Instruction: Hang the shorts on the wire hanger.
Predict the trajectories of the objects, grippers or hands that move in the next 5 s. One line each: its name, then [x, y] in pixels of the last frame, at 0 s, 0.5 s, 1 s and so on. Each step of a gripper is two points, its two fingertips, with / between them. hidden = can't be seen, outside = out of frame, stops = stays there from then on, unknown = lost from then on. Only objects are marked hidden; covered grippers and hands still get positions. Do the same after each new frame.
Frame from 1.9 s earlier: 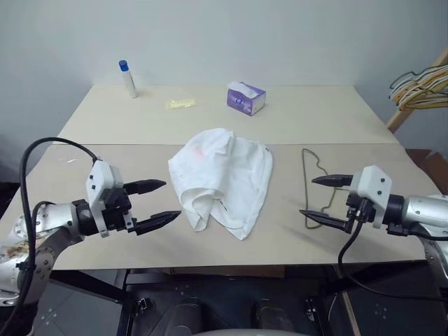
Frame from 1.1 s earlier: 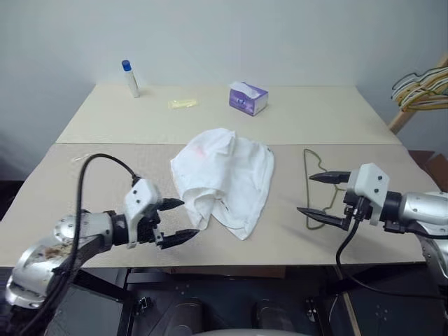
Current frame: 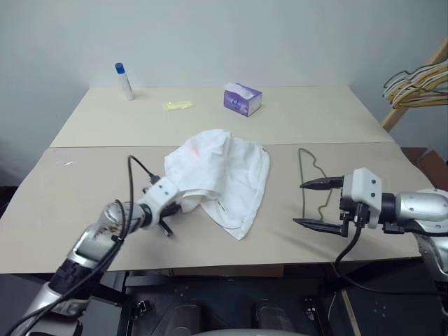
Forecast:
white shorts: [219, 178] [219, 176] [219, 176] [217, 177] [212, 179] [205, 180] [199, 176] stops
left gripper: [178, 204]/[181, 207] [137, 171]/[138, 174] [130, 155]/[147, 182] [221, 185]/[232, 211] [248, 217]/[253, 228] [234, 224]/[236, 228] [189, 214]/[190, 217] [160, 195]/[161, 197] [178, 216]/[189, 241] [186, 214]/[191, 225] [185, 209]/[186, 212]
right gripper: [300, 186]/[293, 220] [295, 188]/[290, 221] [293, 195]/[288, 229] [294, 193]/[289, 227] [295, 192]/[290, 227] [295, 192]/[289, 226] [279, 186]/[273, 217] [259, 169]/[256, 195] stops

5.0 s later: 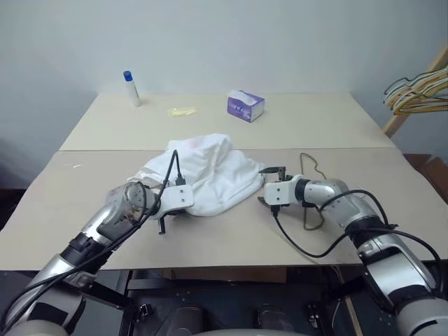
white shorts: [202, 176] [196, 174] [193, 176] [217, 204] [218, 169] [214, 43] [210, 148] [207, 192] [211, 211] [214, 219] [213, 221]
green wire hanger: [323, 192] [323, 192] [323, 192] [323, 192] [323, 192] [323, 192] [303, 183] [312, 189] [312, 189] [317, 190] [316, 190]
left gripper: [185, 209]/[186, 212] [161, 197]/[162, 200] [153, 205]/[154, 208] [155, 225]/[156, 229] [162, 154]/[163, 158] [141, 1]/[143, 6] [163, 158]/[164, 162] [155, 251]/[158, 256] [157, 269]/[158, 276] [165, 256]/[162, 293] [165, 212]/[165, 250]
right gripper: [258, 172]/[257, 197] [255, 164]/[254, 190] [251, 179]/[252, 183] [293, 231]/[293, 234] [282, 146]/[282, 150] [296, 16]/[298, 20] [283, 158]/[283, 161] [276, 206]/[276, 209] [283, 239]/[284, 244] [298, 232]/[301, 264] [310, 217]/[302, 238]

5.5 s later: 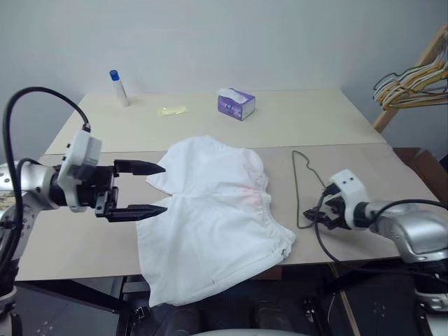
white shorts: [212, 223] [210, 223] [203, 225] [197, 226] [195, 226] [197, 226] [207, 223] [212, 222] stops
green wire hanger: [315, 190] [307, 184] [285, 166] [262, 148] [253, 148] [248, 157] [257, 163] [270, 169] [318, 190] [324, 207] [318, 202]
left gripper: [166, 170]/[168, 209] [180, 170]/[183, 206] [197, 172]/[201, 200] [214, 173]/[220, 193] [214, 176]/[218, 186] [207, 177]/[208, 182] [207, 177]/[208, 182] [198, 159]/[201, 179] [194, 157]/[198, 186] [195, 160]/[199, 193] [194, 162]/[199, 194]
right gripper: [321, 202]/[303, 213] [310, 203]/[306, 207] [305, 177]/[303, 181] [300, 152]/[299, 155] [297, 146]/[295, 158] [295, 147]/[289, 176] [285, 166]/[283, 187] [296, 190]/[295, 197] [329, 231]/[329, 233] [333, 250]/[333, 253] [329, 245]/[329, 248]

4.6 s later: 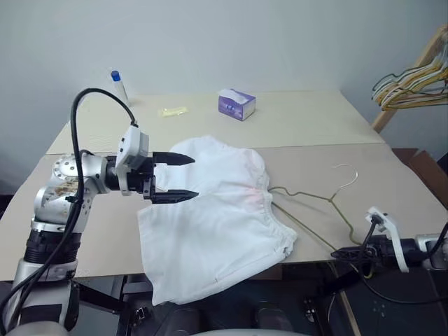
white shorts: [214, 221] [211, 221] [213, 220] [214, 220] [216, 219] [213, 216] [213, 207] [208, 210] [202, 214] [198, 216] [195, 216]
green wire hanger: [321, 210] [316, 199] [294, 192] [282, 184] [283, 187] [277, 170] [270, 145] [246, 153] [245, 152] [234, 140] [237, 137]
left gripper: [195, 161]/[199, 194] [194, 162]/[199, 195] [191, 161]/[197, 194] [190, 161]/[196, 194] [190, 158]/[195, 191] [190, 155]/[196, 188] [186, 118]/[194, 154] [204, 145]/[202, 181] [207, 165]/[209, 167] [194, 165]/[195, 167] [197, 163]/[198, 166]
right gripper: [330, 253]/[330, 255] [328, 242]/[328, 245] [310, 232]/[311, 235] [298, 222]/[299, 224] [302, 224]/[303, 226] [290, 205]/[290, 207] [294, 173]/[294, 176] [279, 178]/[279, 181] [278, 180]/[278, 183] [332, 172]/[312, 192] [263, 188]/[243, 198]

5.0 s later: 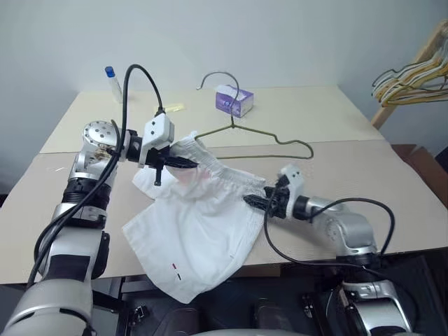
white shorts: [195, 216] [203, 216] [216, 215] [220, 214] [223, 215] [232, 213] [234, 211] [234, 212] [234, 211] [262, 210] [348, 203]
green wire hanger: [237, 137] [228, 147] [218, 157] [220, 157] [218, 181] [228, 168] [231, 165] [231, 165] [237, 162] [303, 161] [427, 166]
left gripper: [197, 163]/[198, 166] [190, 171]/[191, 174] [182, 178]/[183, 181] [184, 180]/[184, 183] [178, 190]/[178, 192] [190, 183]/[191, 186] [193, 178]/[193, 181] [193, 178]/[193, 181] [197, 177]/[199, 180] [186, 99]/[199, 128] [224, 74]/[234, 98]
right gripper: [263, 188]/[243, 198] [261, 191]/[260, 193] [279, 185]/[277, 187] [282, 184]/[281, 186] [288, 181]/[286, 183] [277, 176]/[264, 195] [295, 148]/[284, 170] [269, 167]/[255, 195] [267, 188]/[265, 190] [313, 205]/[312, 208] [404, 206]/[402, 210]

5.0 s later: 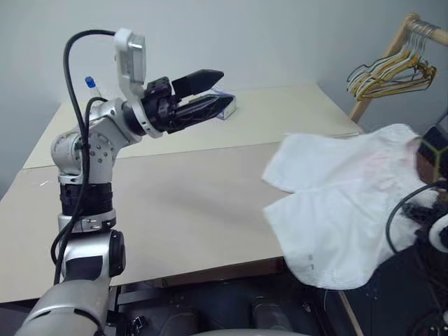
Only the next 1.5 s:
white shorts: [348, 203] [379, 200] [405, 204] [418, 207]

